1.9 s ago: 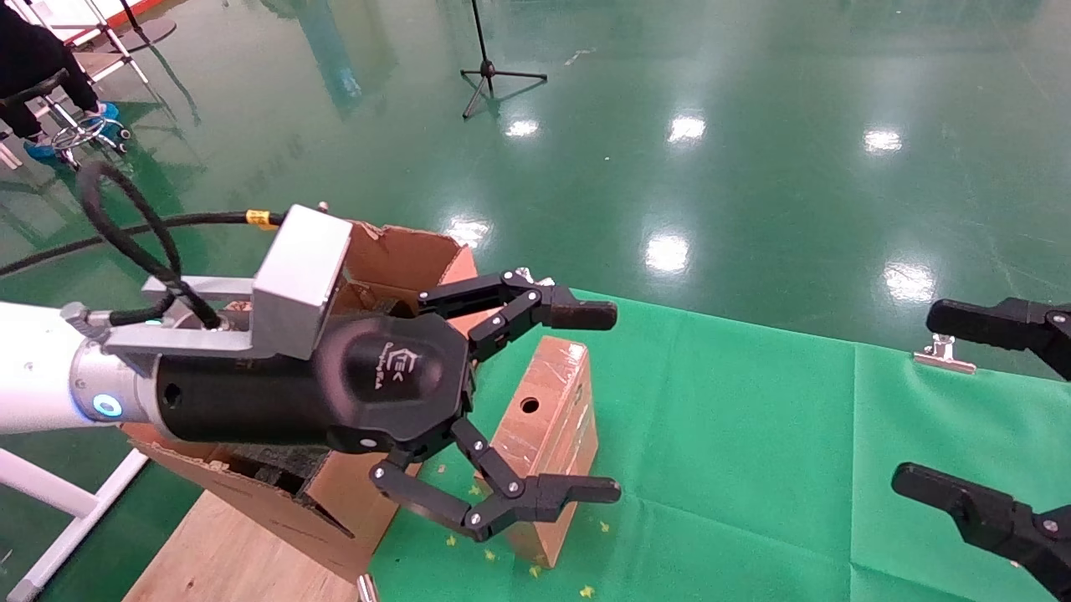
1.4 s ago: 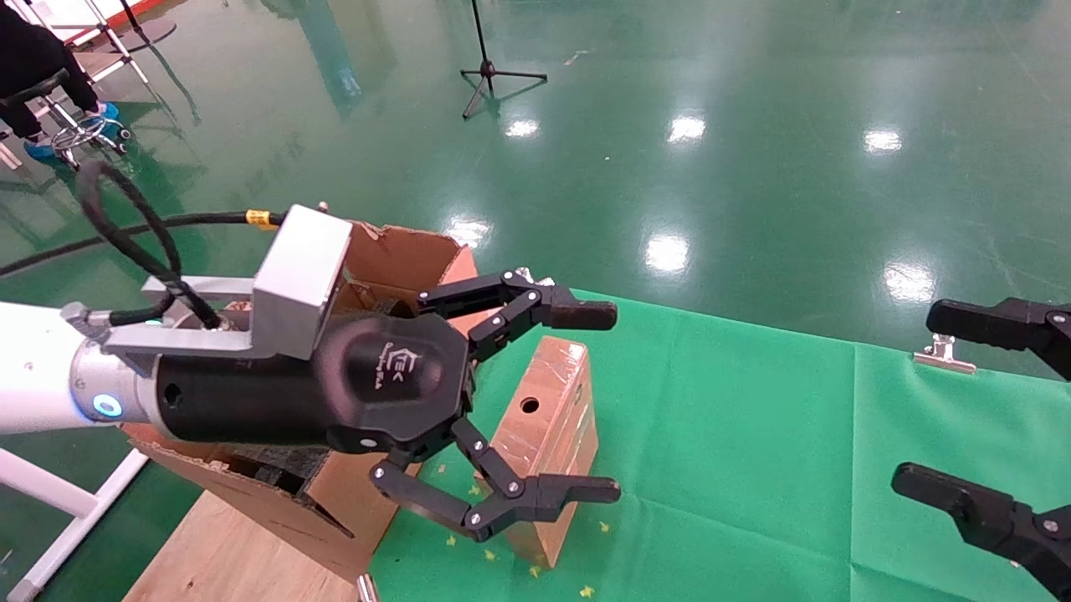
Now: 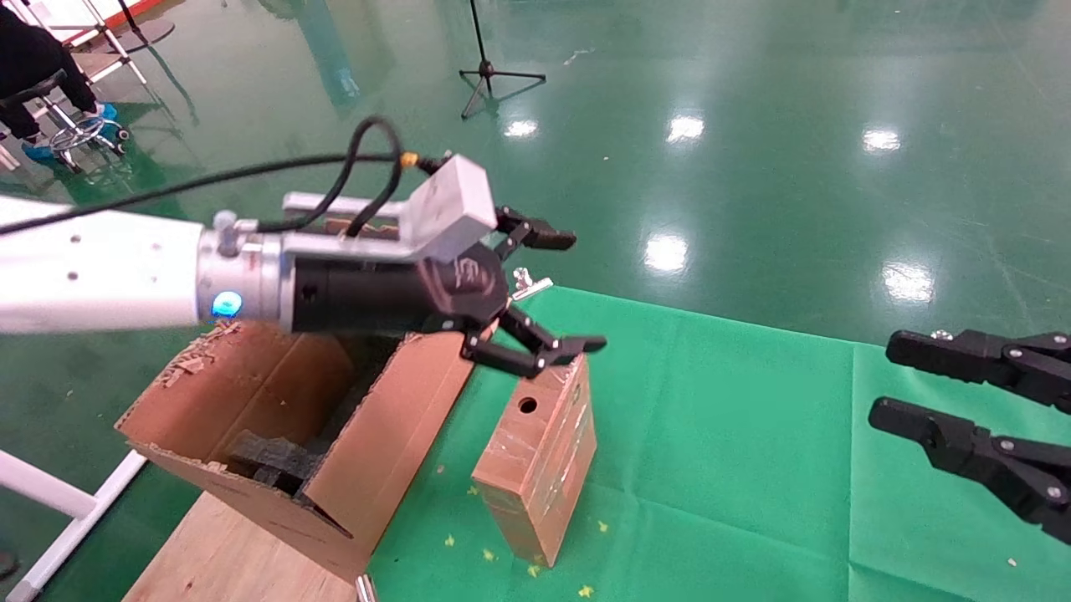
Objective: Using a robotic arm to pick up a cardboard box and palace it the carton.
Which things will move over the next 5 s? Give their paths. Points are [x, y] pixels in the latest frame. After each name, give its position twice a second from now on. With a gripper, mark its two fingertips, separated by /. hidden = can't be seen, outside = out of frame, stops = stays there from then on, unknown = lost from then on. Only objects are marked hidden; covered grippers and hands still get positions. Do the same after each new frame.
small taped cardboard box: [537, 448] [537, 448] [537, 448] [537, 448] [537, 448] [537, 448] [445, 350] [353, 251] [279, 187] [278, 260] [277, 333]
robot's left gripper: [574, 348]/[557, 267] [554, 356]/[522, 298] [562, 385]/[515, 342] [570, 437]/[523, 390] [558, 448]/[514, 398] [561, 445]/[520, 401] [565, 402]/[543, 375] [456, 185]/[445, 172] [289, 196]/[280, 186] [262, 290]/[254, 283] [255, 336]/[246, 332]
robot's right gripper: [1044, 473]/[1064, 397] [1041, 442]/[1047, 420] [1042, 435]/[1044, 426] [1042, 434]/[1044, 427] [1043, 435]/[1045, 426] [1041, 452]/[1052, 411] [1055, 500]/outside outside outside stops

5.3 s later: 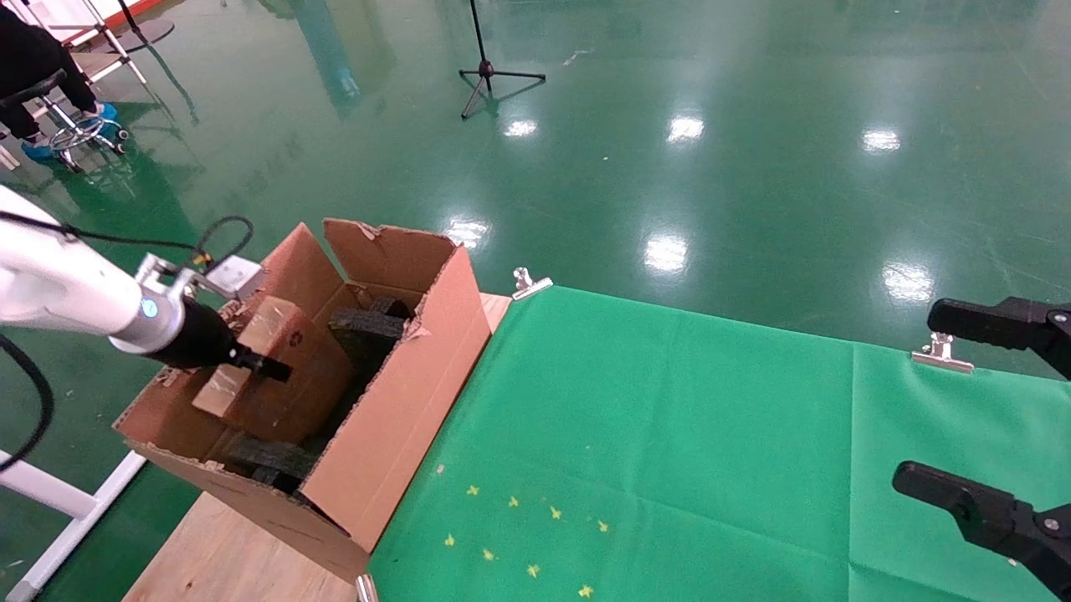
small taped cardboard box: [276, 376] [280, 394] [286, 392] [300, 395] [316, 413] [330, 428] [330, 428] [330, 428] [330, 428] hidden hidden
robot's left gripper: [269, 369]/[260, 364] [277, 395]/[268, 390] [278, 397]/[264, 389] [297, 367]/[266, 349] [323, 285]/[284, 256] [354, 285]/[317, 251] [441, 298]/[412, 256] [517, 330]/[497, 270] [574, 401]/[566, 303] [587, 520]/[598, 360] [587, 515]/[597, 358]

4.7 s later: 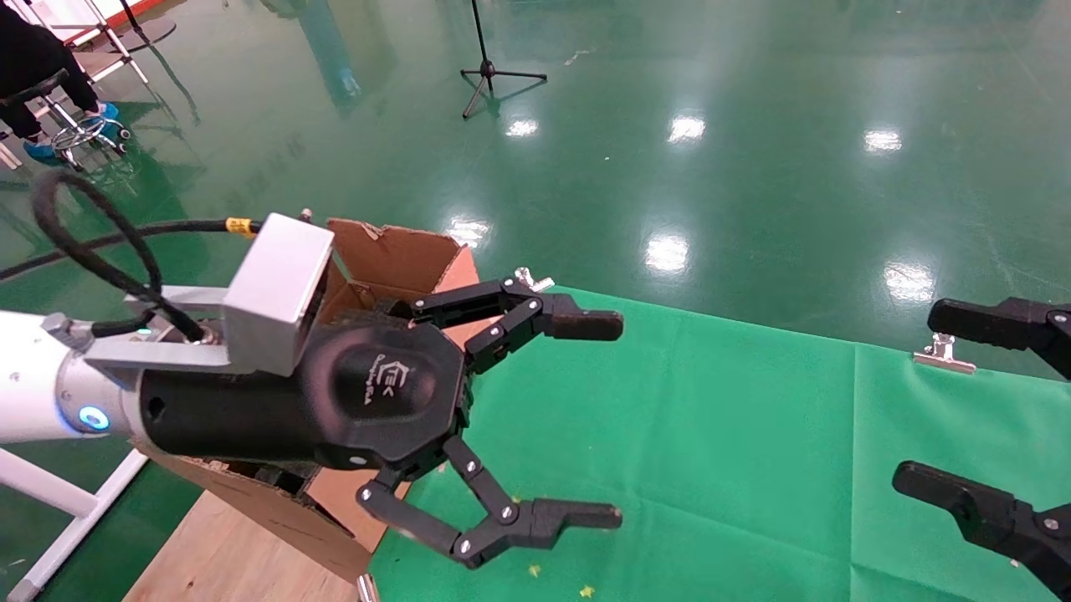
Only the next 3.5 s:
robot's left gripper: [586, 529]/[599, 365] [587, 509]/[597, 355] stops

